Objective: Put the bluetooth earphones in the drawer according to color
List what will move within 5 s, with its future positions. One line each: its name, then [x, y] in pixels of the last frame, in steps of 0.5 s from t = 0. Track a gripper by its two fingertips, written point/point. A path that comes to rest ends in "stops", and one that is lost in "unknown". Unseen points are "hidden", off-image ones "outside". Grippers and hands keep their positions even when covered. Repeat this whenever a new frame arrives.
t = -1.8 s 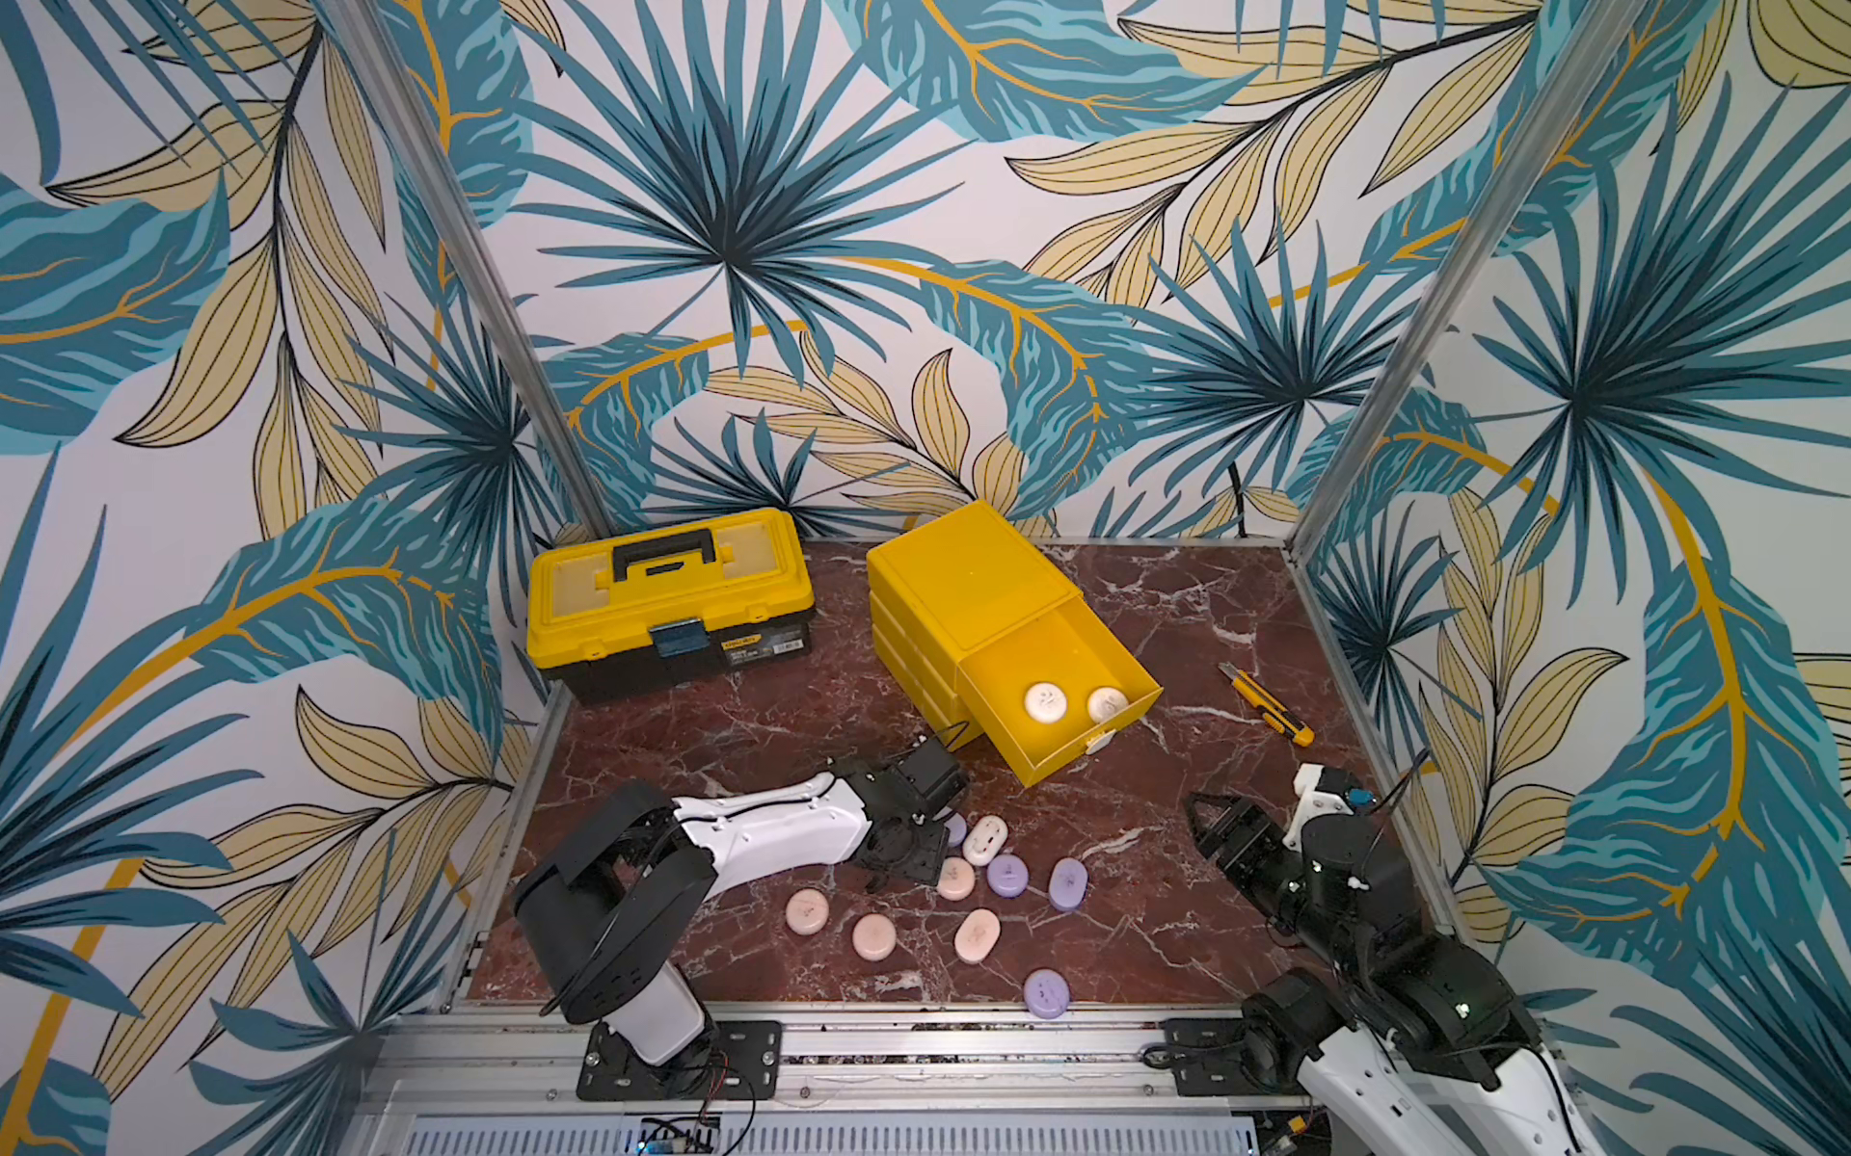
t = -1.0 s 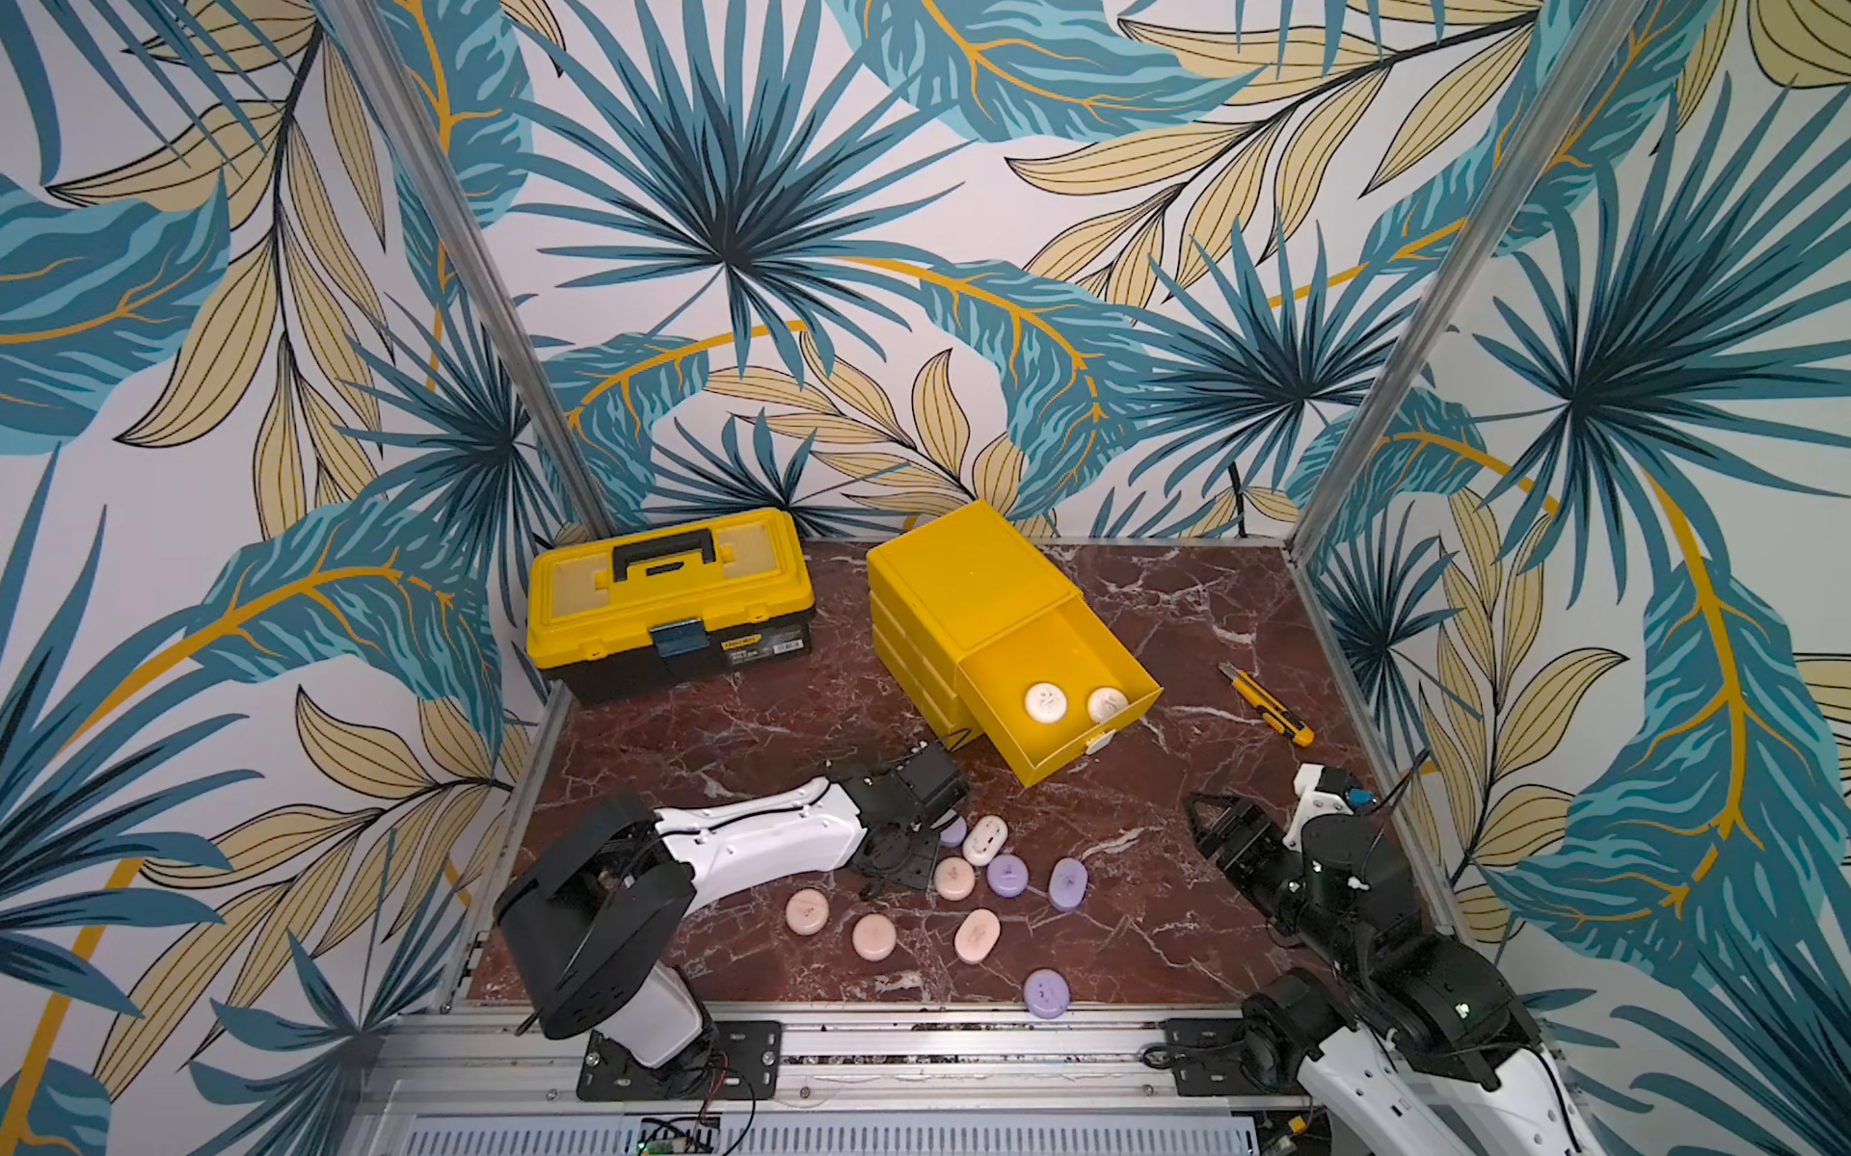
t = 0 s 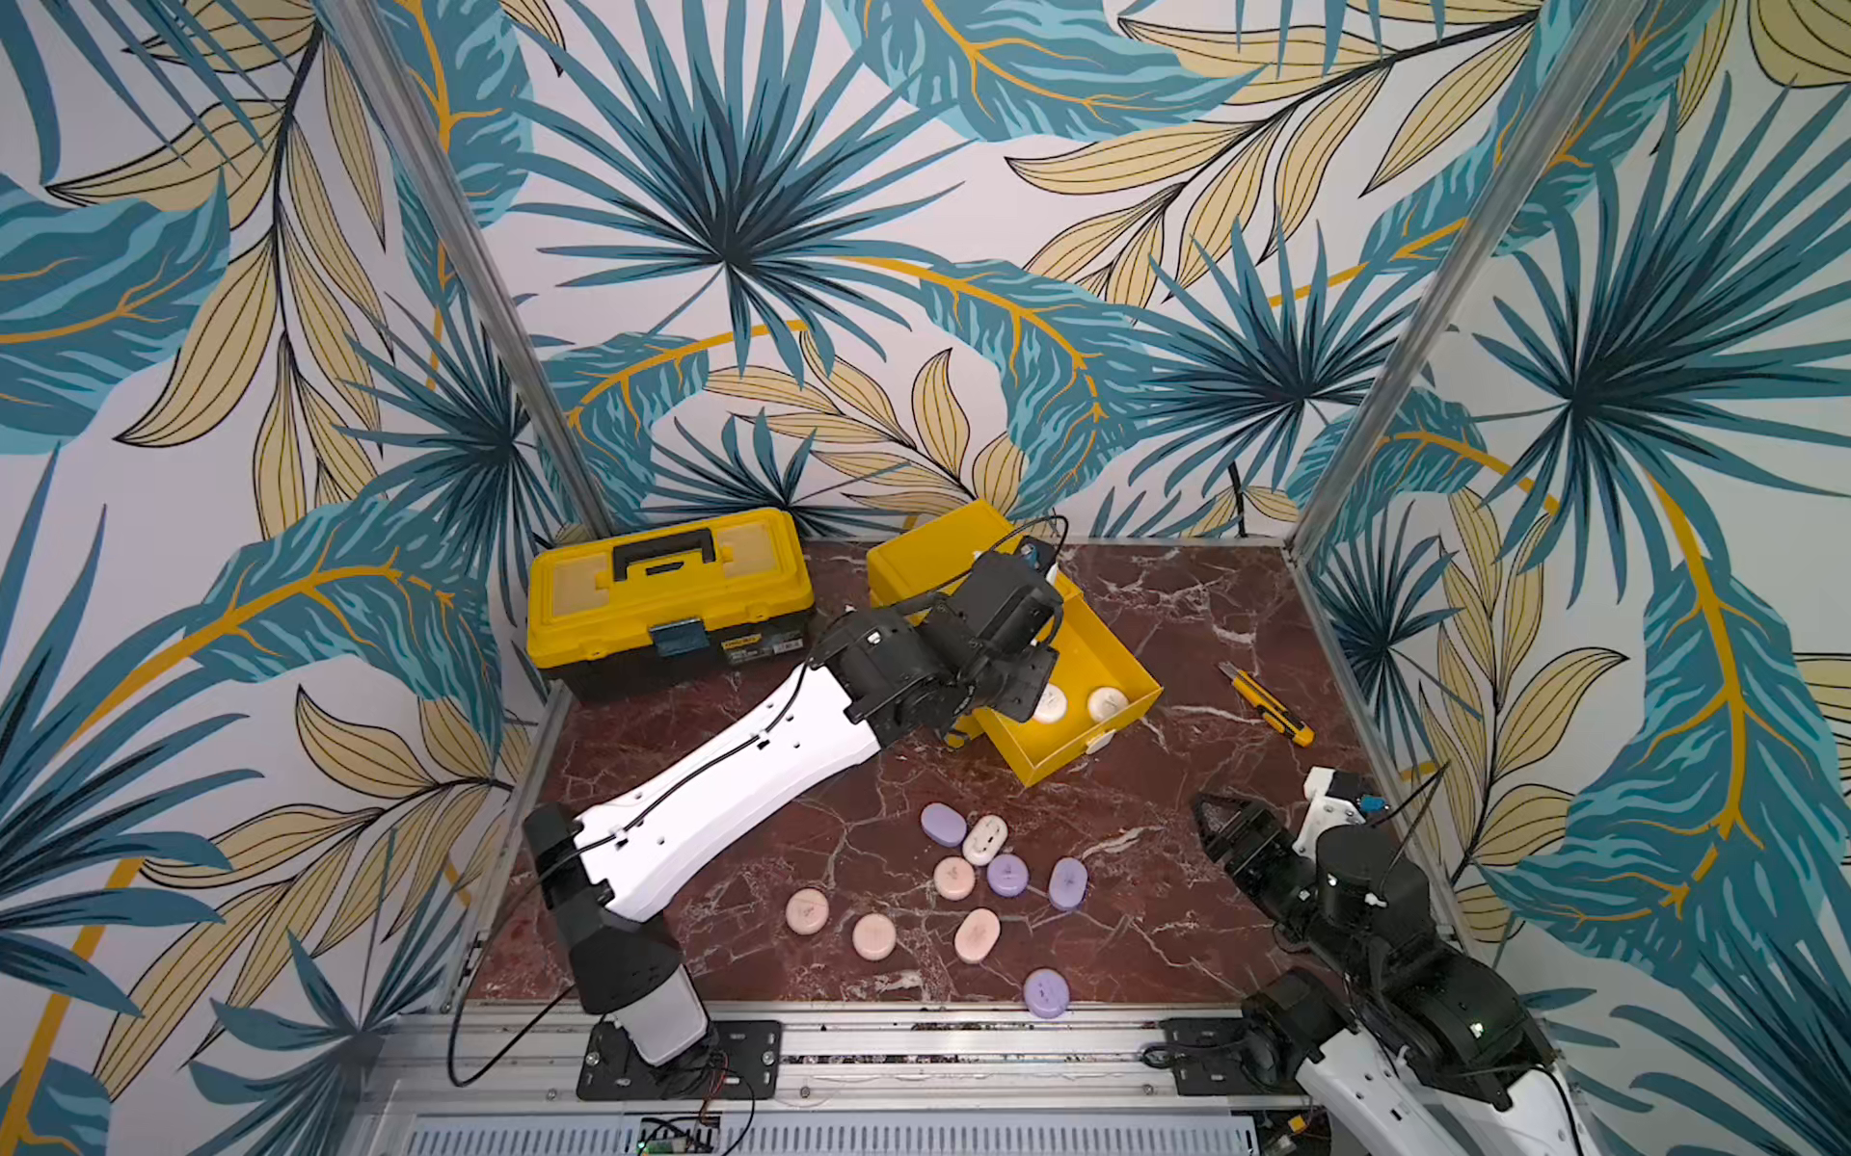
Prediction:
robot's left gripper: [1000, 648]/[1044, 668] [1082, 639]/[1122, 664] [1056, 646]/[1091, 671] [1054, 642]/[1088, 665] [1052, 649]/[1086, 672] [1050, 646]/[1089, 673] [1070, 636]/[1113, 669] [897, 645]/[956, 674] [905, 798]/[950, 814] [951, 818]/[994, 832] [966, 833]/[1006, 846]

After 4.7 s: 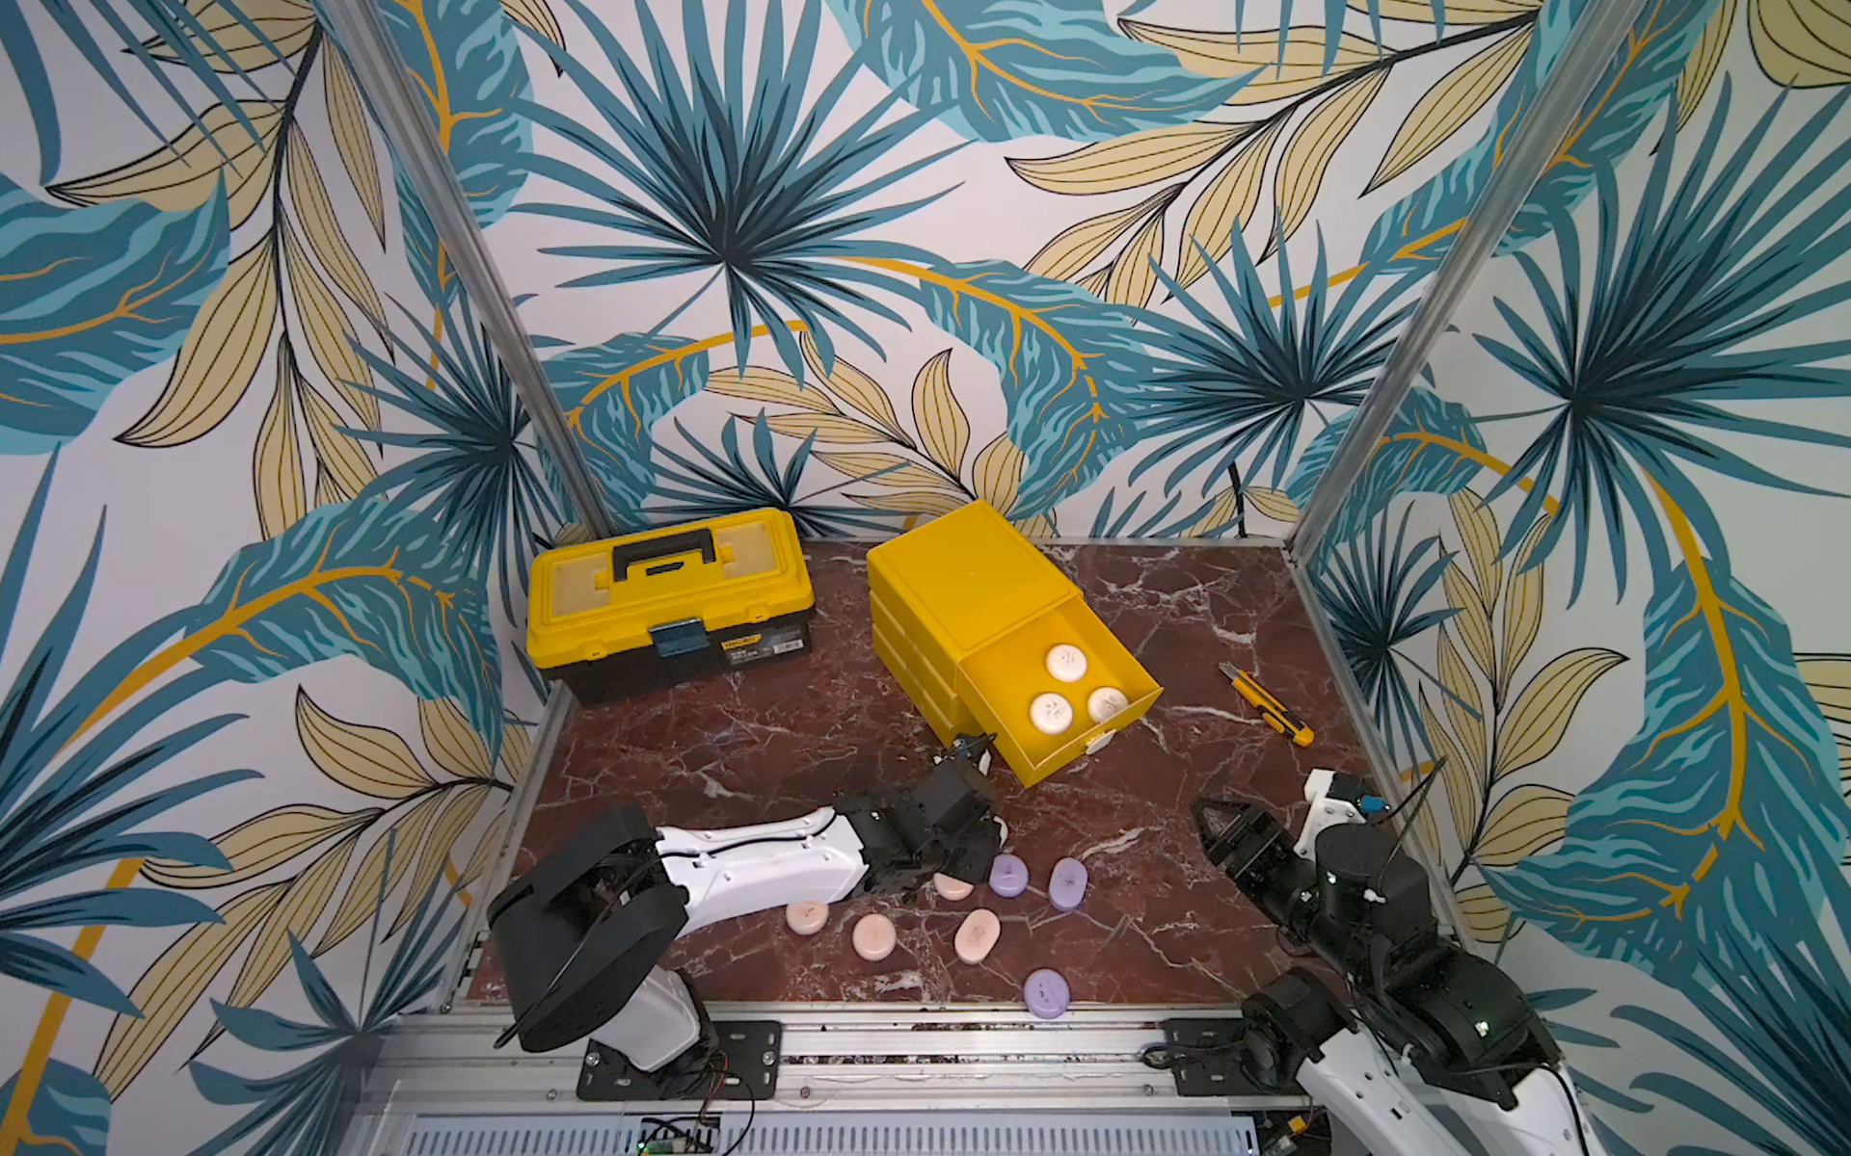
oval white earphone case: [983, 838] hidden hidden hidden hidden hidden [986, 699] hidden hidden hidden hidden
robot's left gripper: [956, 830]/[998, 843] [966, 837]/[1007, 850] [964, 840]/[1004, 853] [965, 838]/[1001, 849] [967, 835]/[996, 844] [962, 817]/[991, 829] [936, 750]/[969, 768] [1045, 667]/[1076, 688] [1034, 642]/[1062, 663] [1024, 662]/[1051, 682] [1020, 672]/[1047, 692]

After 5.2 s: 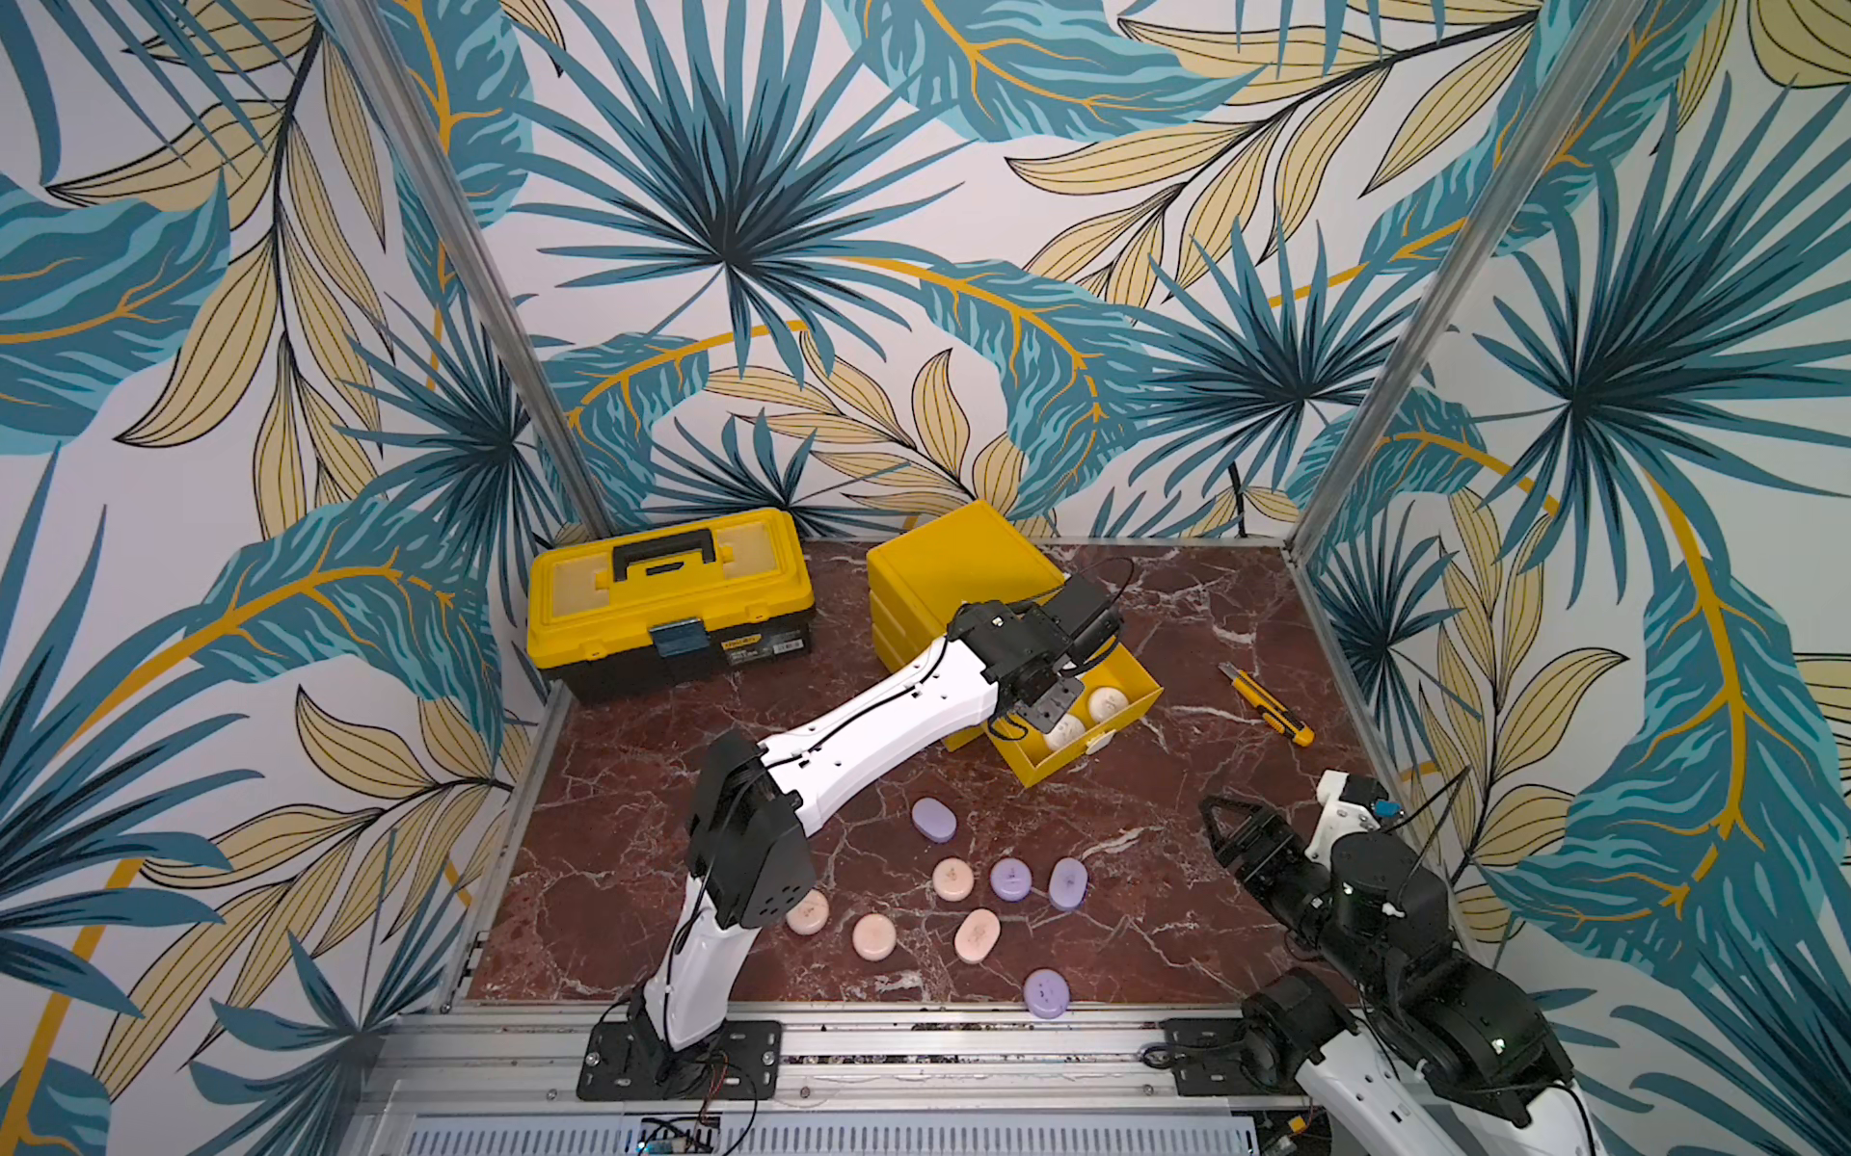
round white earphone case: hidden hidden hidden [1064, 662] [1067, 663] [1050, 644] [1030, 621] hidden hidden hidden hidden
oval white earphone case: hidden hidden hidden [1024, 691] [1023, 687] [1007, 669] [986, 644] hidden hidden hidden hidden
round white earphone case: [1061, 731] [1061, 731] [1061, 731] [1061, 731] [1059, 725] [1042, 701] [1018, 673] hidden hidden hidden hidden
round white earphone case: [1105, 705] [1105, 705] [1105, 705] [1105, 705] [1103, 699] [1086, 675] [1061, 647] hidden hidden hidden hidden
yellow plastic drawer: [1056, 688] [1056, 688] [1056, 688] [1056, 688] [1052, 683] [1034, 661] [1005, 627] [987, 605] stops
robot's left gripper: [1017, 676]/[1044, 696] [1008, 681]/[1045, 709] [1026, 619]/[1064, 645] [976, 590]/[977, 591] stops
robot's right gripper: [1204, 800]/[1239, 836] [1204, 800]/[1239, 836] [1195, 796]/[1231, 831] [1158, 778]/[1168, 789] [1113, 747]/[1123, 757] [1084, 699]/[1093, 709] [1048, 655]/[1059, 666] [1028, 630]/[1039, 641] [1019, 617]/[1030, 630] [1043, 668]/[1056, 686] [1019, 677]/[1031, 697]

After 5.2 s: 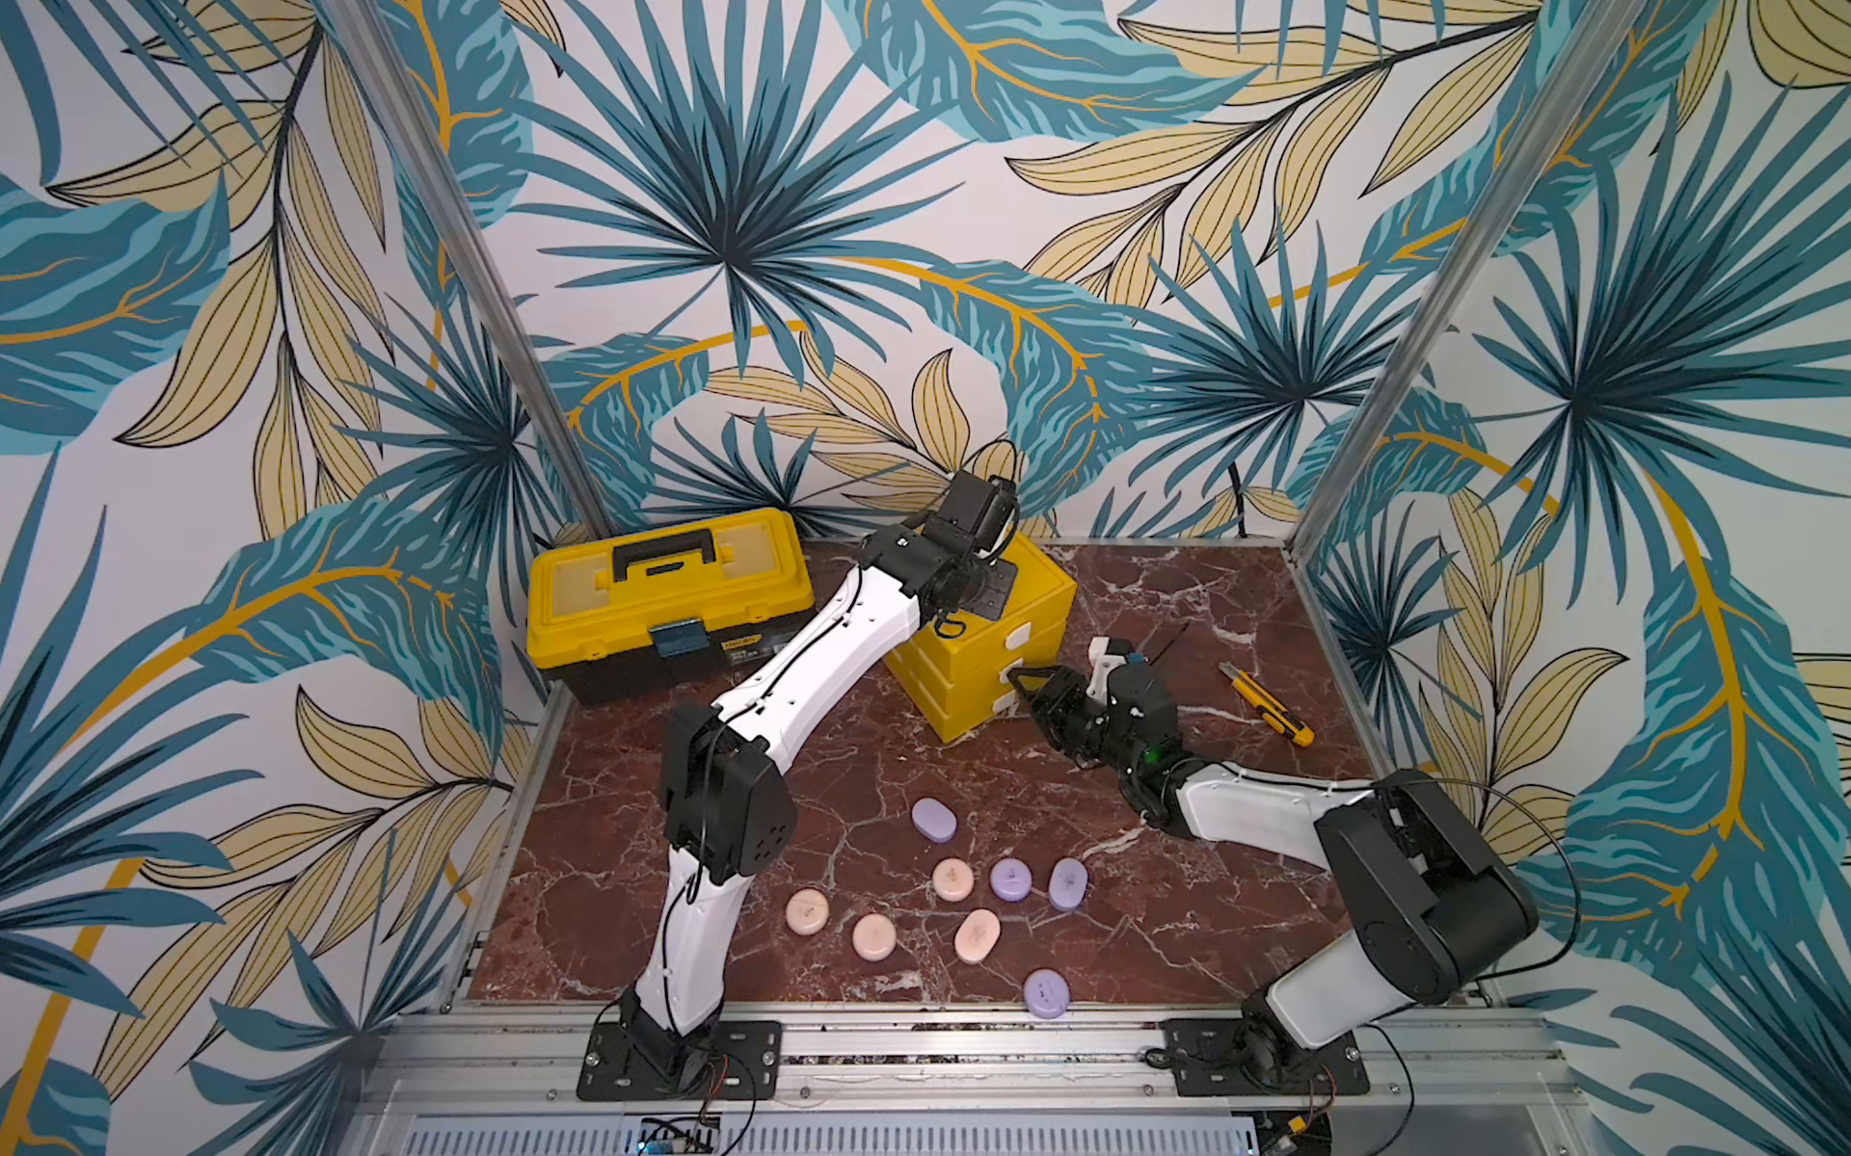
yellow plastic drawer: [978, 639] [978, 639] [978, 639] [987, 648] [999, 661] [1021, 685] stops
robot's right gripper: [1011, 672]/[1022, 693] [1003, 666]/[1012, 687] [1003, 661]/[1009, 682] [1007, 664]/[1011, 679] [1034, 693]/[1038, 708] [1053, 715]/[1060, 732] [1059, 729]/[1067, 745] [1069, 750]/[1077, 765] [1077, 739]/[1091, 766] [1073, 733]/[1088, 760] [1087, 741]/[1095, 765]

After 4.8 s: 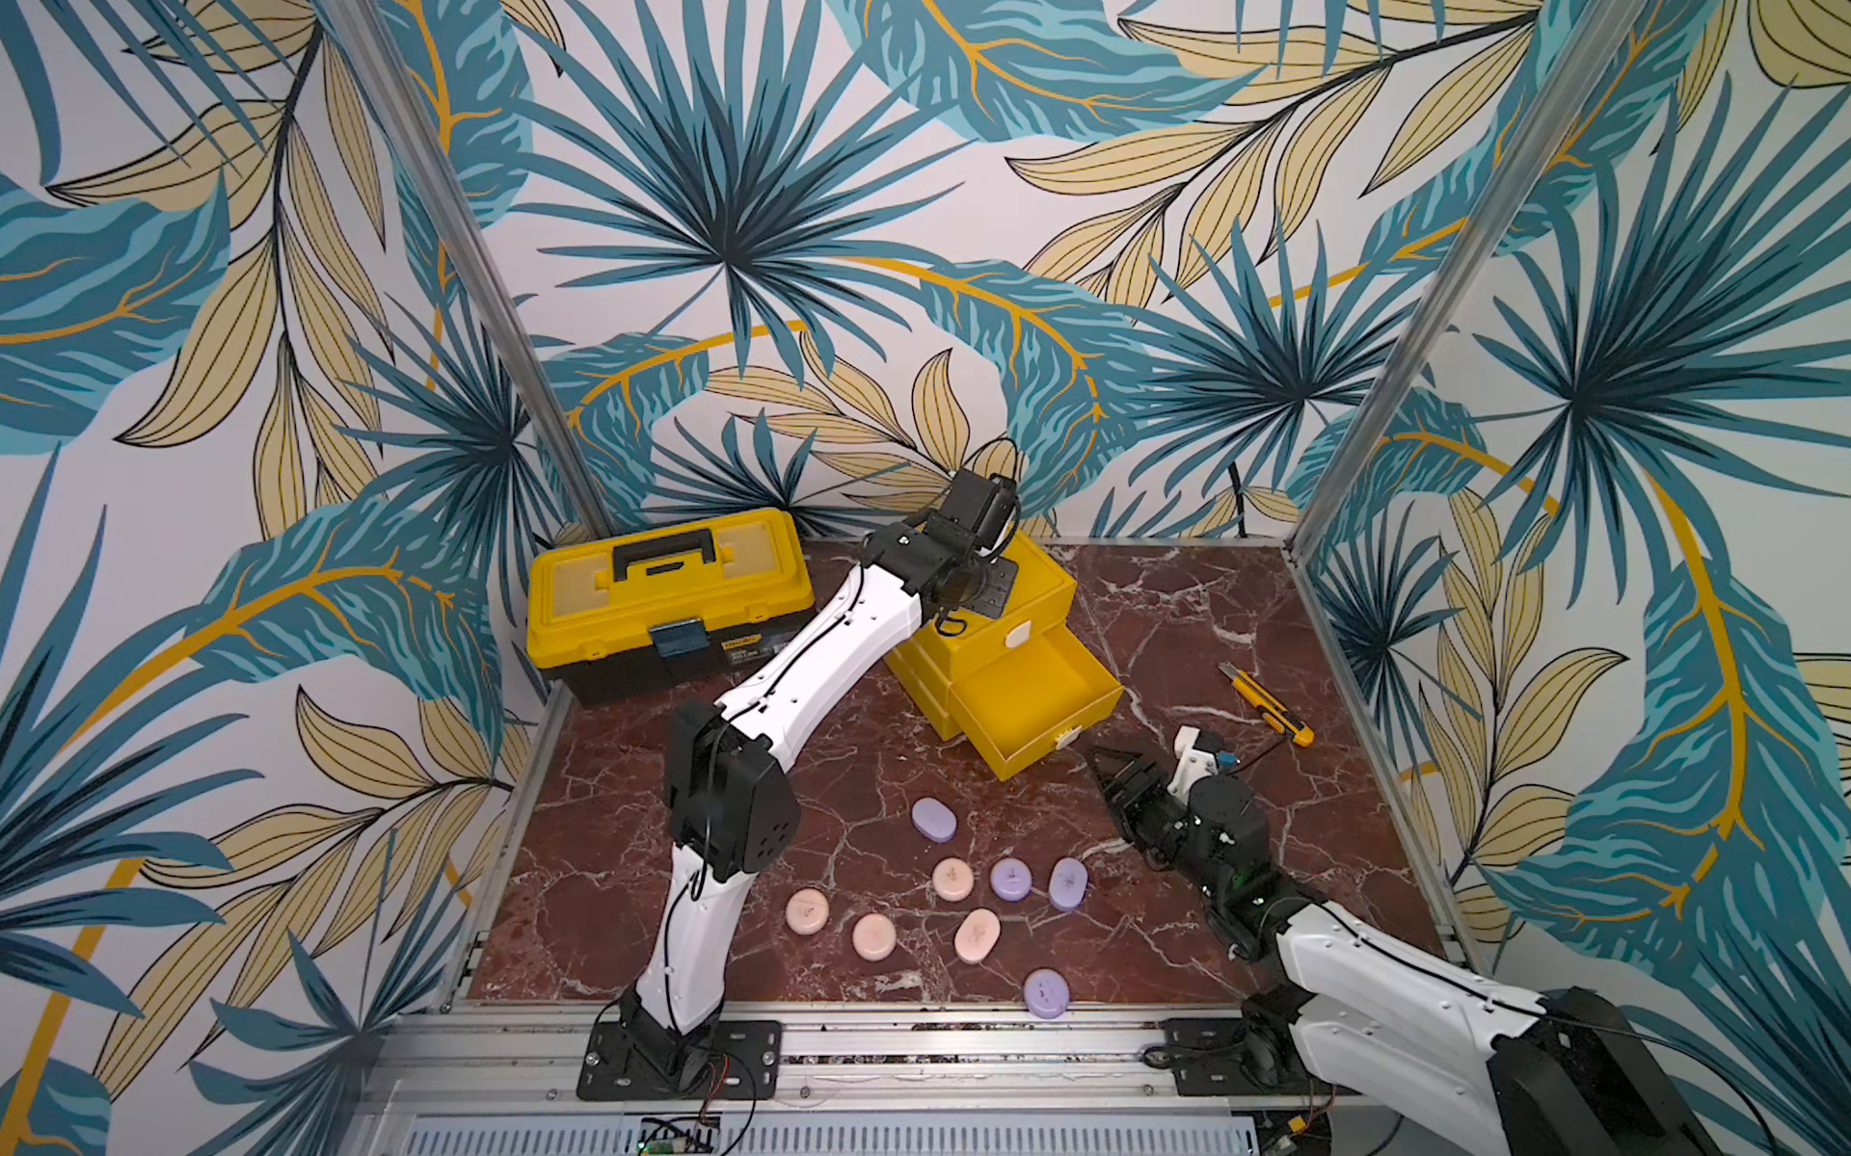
robot's left gripper: [985, 586]/[987, 586] [985, 586]/[987, 587] [985, 586]/[986, 586] [955, 590]/[1008, 613] [852, 723]/[912, 746] [889, 784]/[948, 801] [900, 801]/[958, 818] [907, 812]/[964, 831] stops
robot's right gripper: [1087, 749]/[1097, 773] [1085, 729]/[1092, 757] [1086, 718]/[1098, 748] [1118, 738]/[1137, 765] [1127, 759]/[1155, 787] [1133, 774]/[1163, 801] stops

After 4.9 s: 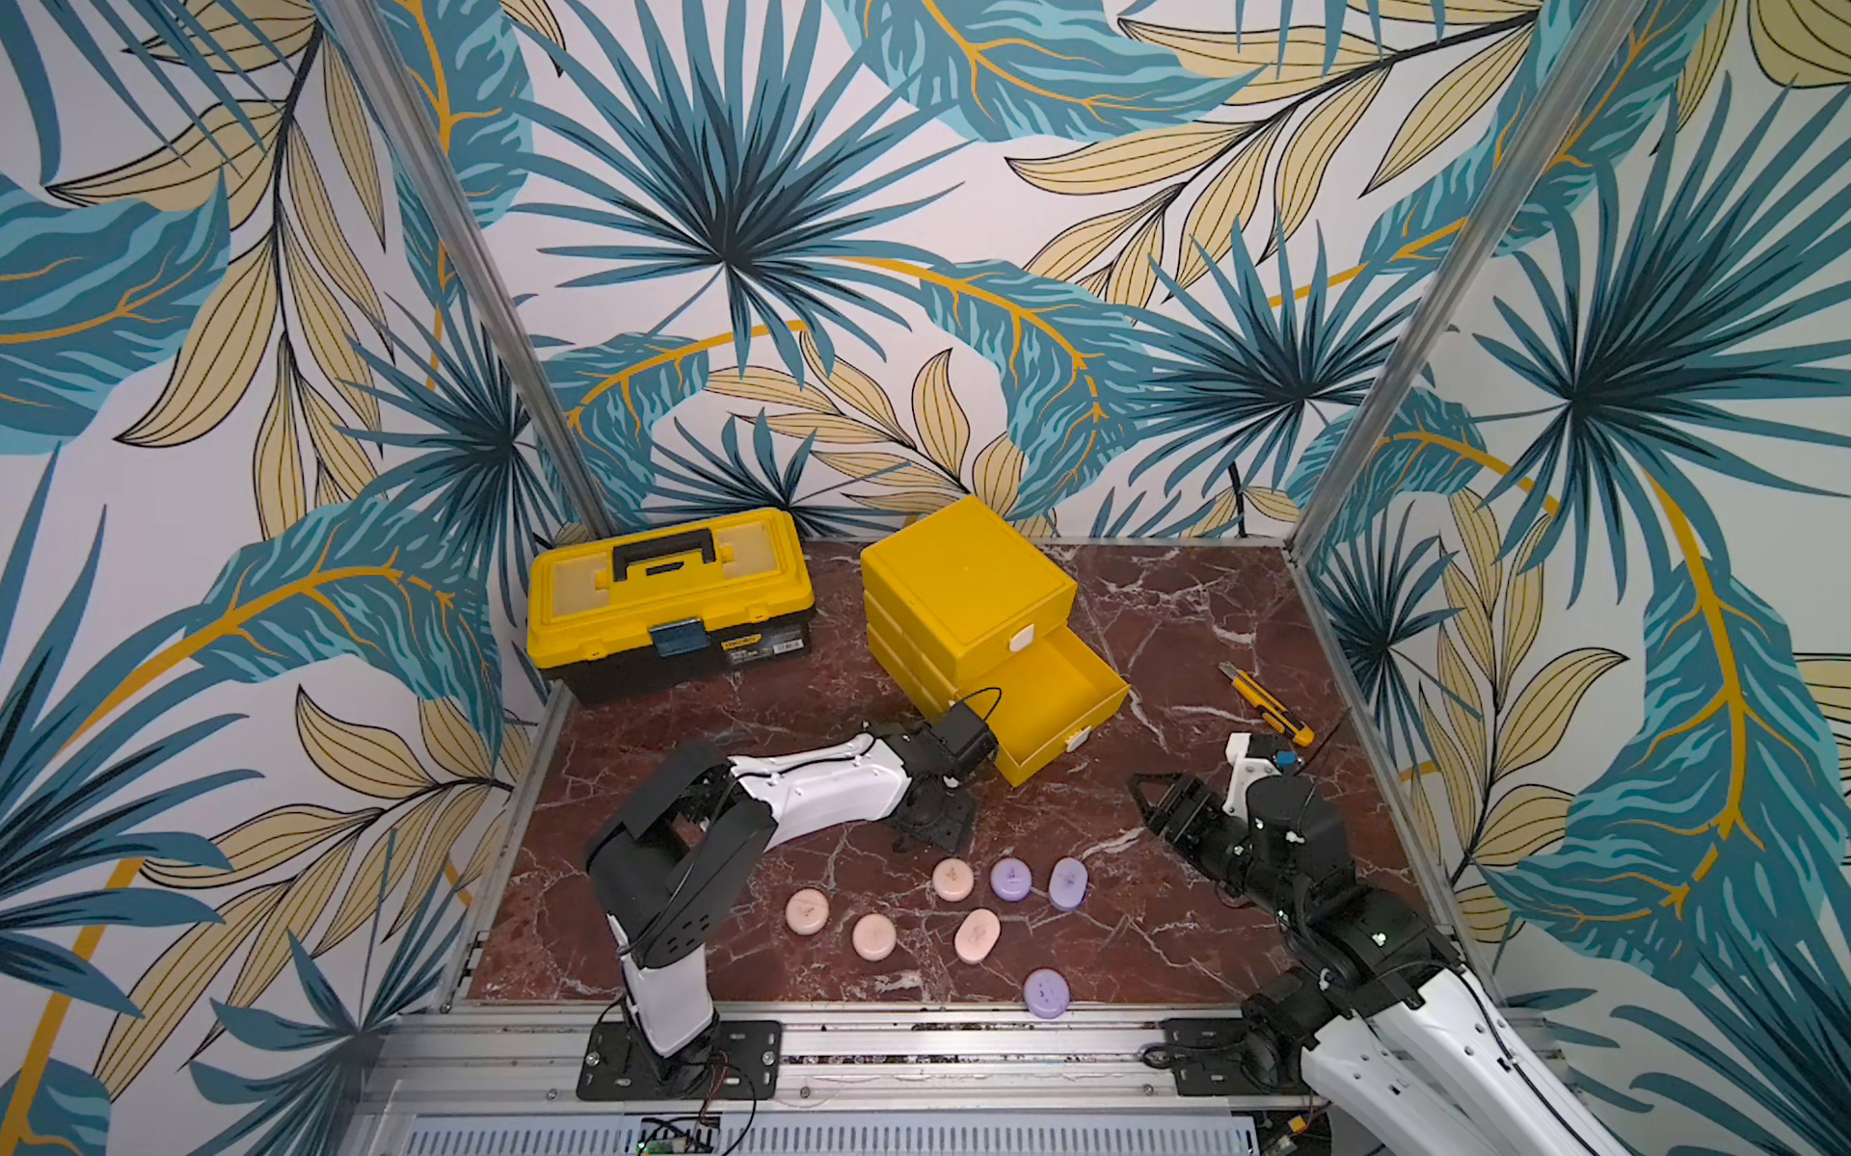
robot's left gripper: [915, 817]/[956, 834] [898, 783]/[943, 801] [955, 706]/[1003, 730] [1034, 686]/[1071, 720] [1058, 660]/[1088, 699] [1045, 655]/[1071, 696] [1038, 671]/[1058, 714] [1036, 665]/[1053, 708] [1033, 672]/[1051, 720] [1032, 667]/[1052, 717] [1020, 556]/[1065, 615]
robot's right gripper: [1131, 779]/[1163, 807] [1131, 779]/[1164, 807] [1142, 777]/[1173, 805] [1149, 783]/[1182, 812] [1152, 785]/[1185, 814] [1155, 789]/[1188, 818] [1156, 789]/[1190, 819] [1156, 789]/[1191, 820] [1157, 788]/[1192, 820] [1157, 789]/[1192, 820] [1122, 822]/[1161, 853]

